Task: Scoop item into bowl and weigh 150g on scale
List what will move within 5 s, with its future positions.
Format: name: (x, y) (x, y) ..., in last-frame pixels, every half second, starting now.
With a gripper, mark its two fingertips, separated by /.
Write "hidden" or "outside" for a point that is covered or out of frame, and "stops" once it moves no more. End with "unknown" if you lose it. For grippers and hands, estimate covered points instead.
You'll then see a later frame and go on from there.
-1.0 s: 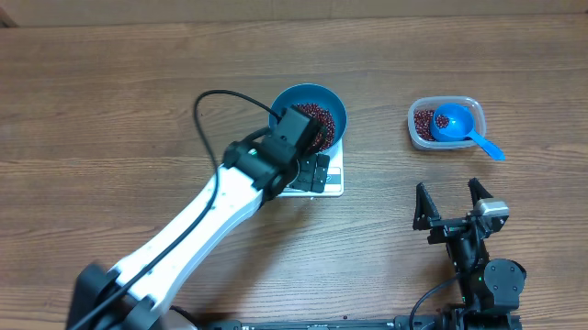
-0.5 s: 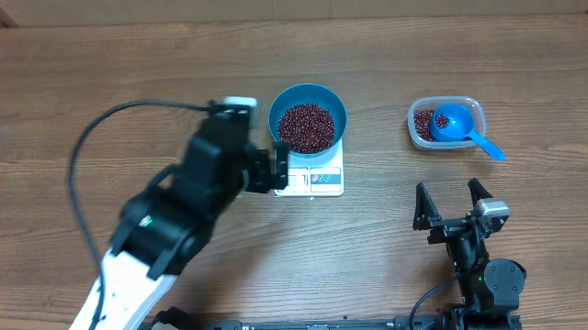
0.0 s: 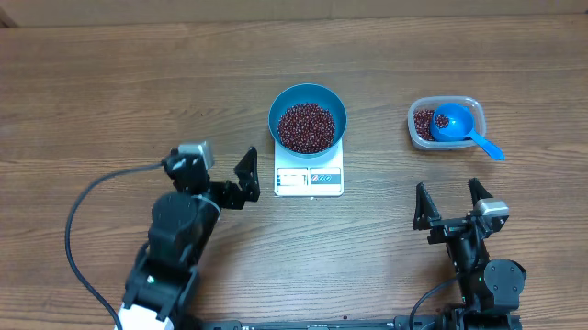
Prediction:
robot's left gripper: (207, 149)/(253, 150) (195, 182)/(240, 188) (170, 192)/(219, 196) stops

